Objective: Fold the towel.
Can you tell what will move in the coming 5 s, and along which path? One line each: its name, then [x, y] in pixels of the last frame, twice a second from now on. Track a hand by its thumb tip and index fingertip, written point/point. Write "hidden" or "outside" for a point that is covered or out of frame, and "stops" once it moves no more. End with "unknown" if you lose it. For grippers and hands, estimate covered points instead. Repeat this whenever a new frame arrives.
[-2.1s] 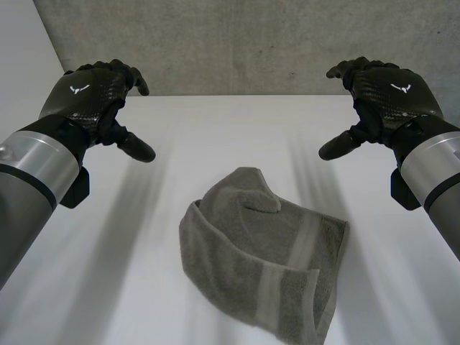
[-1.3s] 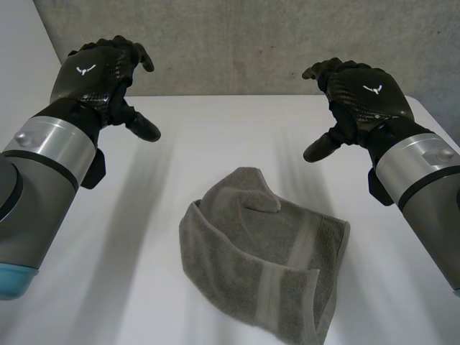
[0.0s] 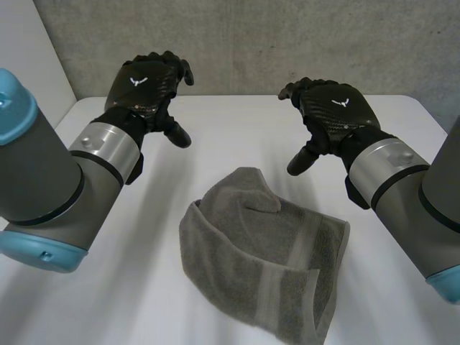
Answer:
gray towel: [264, 252] [264, 252] [264, 252] [264, 252] [264, 252] [263, 253] [261, 255] [245, 221] [185, 95] [174, 182] [190, 195]
left robot hand: [187, 144]/[190, 83] [191, 152]/[196, 93] [192, 154]/[198, 96] [192, 155]/[198, 97] [192, 155]/[198, 97] [192, 162]/[199, 108] [190, 199]/[201, 168] [175, 186]/[191, 173] [135, 57]/[152, 42] [175, 235]/[188, 199] [146, 212]/[163, 175]
right robot hand: [290, 172]/[280, 98] [288, 177]/[278, 104] [288, 178]/[277, 107] [288, 179]/[277, 108] [288, 180]/[277, 109] [290, 191]/[277, 122] [295, 246]/[281, 206] [299, 290]/[285, 273] outside [277, 183]/[261, 169] [327, 206]/[310, 192]

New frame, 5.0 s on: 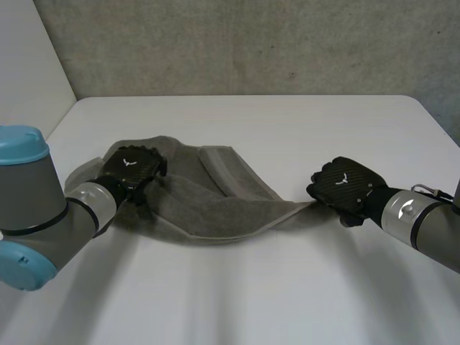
gray towel: [190, 195] [190, 198] [189, 199] [187, 200] [182, 201] [182, 201] [181, 198] [164, 168] [147, 138] [184, 123] [196, 73]
left robot hand: [146, 212]/[163, 175] [109, 208]/[127, 171] [115, 197]/[126, 183] [104, 206]/[118, 189] [86, 211]/[98, 192] [86, 214]/[100, 199] [73, 213]/[85, 196] [44, 145]/[56, 129] [16, 77]/[27, 62] [49, 57]/[57, 43] outside
right robot hand: [327, 206]/[310, 192] [334, 252]/[300, 211] [328, 261]/[292, 213] [326, 260]/[292, 216] [326, 262]/[291, 217] [326, 261]/[291, 217] [316, 242]/[296, 220] [322, 172]/[303, 153] [328, 102]/[310, 85] [340, 38]/[321, 19] outside

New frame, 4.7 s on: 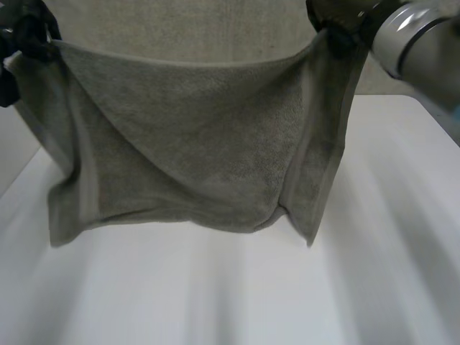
gray towel: [198, 137] [194, 30] [208, 160] [219, 166] [229, 173] [233, 180] [233, 184] [229, 186] [224, 191] stops
left robot hand: [49, 57]/[57, 43] outside [106, 173]/[114, 164] [114, 157]/[122, 147] [121, 141]/[131, 130] [118, 151]/[127, 120] [116, 171]/[124, 126] [116, 183]/[125, 138] [116, 176]/[123, 128] [155, 189]/[168, 141] [182, 199]/[199, 153]
right robot hand: [336, 50]/[317, 29] outside [323, 167]/[303, 149] [336, 162]/[319, 142] [349, 157]/[335, 136] [351, 179]/[327, 141] [354, 203]/[329, 164] [316, 206]/[301, 185] [204, 187]/[191, 170] [252, 205]/[230, 171] [287, 219]/[269, 187]

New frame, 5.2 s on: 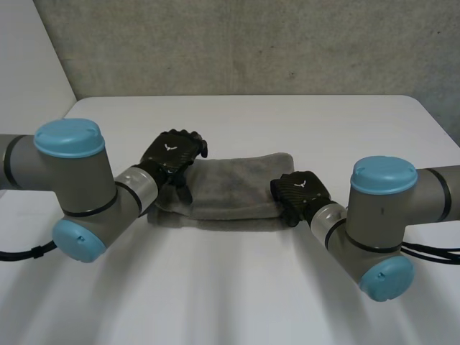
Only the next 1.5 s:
gray towel: [223, 194] [268, 212] [240, 217] [229, 220]
left robot hand: [188, 201]/[205, 156] [165, 185]/[180, 134] [174, 178]/[184, 125] [189, 219]/[194, 169]
right robot hand: [287, 221]/[275, 196] [345, 211]/[325, 184] [275, 227]/[243, 179] [255, 241]/[230, 185]

